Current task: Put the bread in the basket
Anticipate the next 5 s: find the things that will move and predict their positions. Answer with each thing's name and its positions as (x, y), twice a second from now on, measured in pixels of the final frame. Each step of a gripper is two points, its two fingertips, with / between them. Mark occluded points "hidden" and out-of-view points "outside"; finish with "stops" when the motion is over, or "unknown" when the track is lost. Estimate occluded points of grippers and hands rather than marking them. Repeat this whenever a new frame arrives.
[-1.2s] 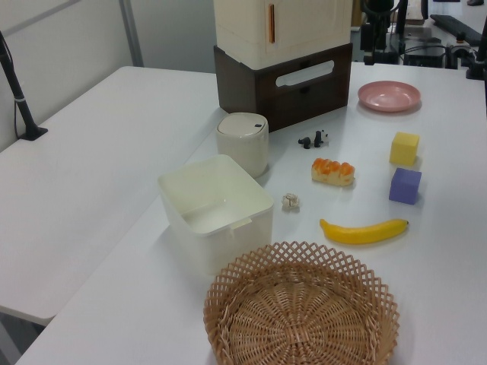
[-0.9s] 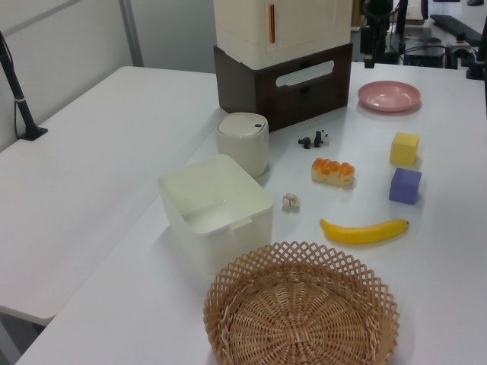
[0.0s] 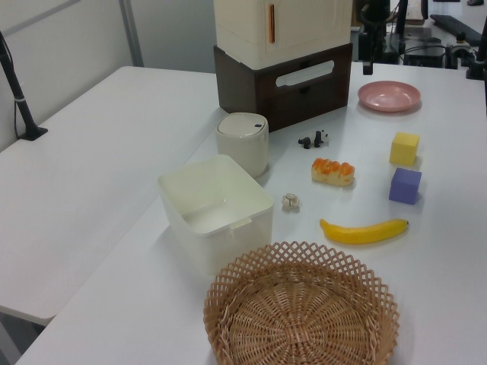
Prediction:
bread roll: (333, 173) (333, 173) (333, 173) (333, 173) (333, 173) (333, 173) (333, 173) (333, 167) (327, 159) (324, 174) (322, 226)
gripper: (378, 58)/(369, 74) (378, 59)/(369, 74) (376, 61)/(367, 77) (375, 79)/(370, 96) (379, 100)/(376, 119) (354, 123)/(349, 143) (337, 156)/(331, 177) (334, 164)/(329, 178) (332, 151)/(331, 154) (317, 164)/(316, 168) (318, 221)/(317, 228)

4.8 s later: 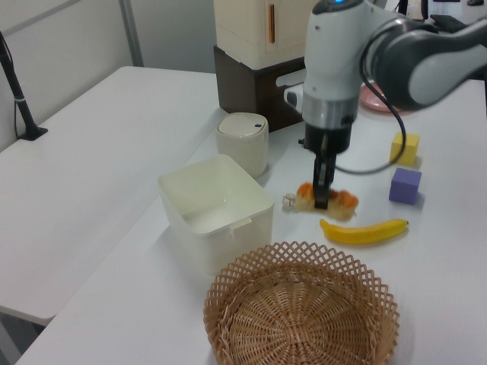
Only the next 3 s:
bread roll: (326, 202) (314, 273) (302, 317) (305, 322) stops
gripper: (321, 202)/(320, 208) (309, 269)/(308, 281) (307, 284)/(301, 315) (311, 185)/(300, 214) (331, 87)/(318, 104) (362, 43)/(352, 57) (369, 51)/(358, 65)

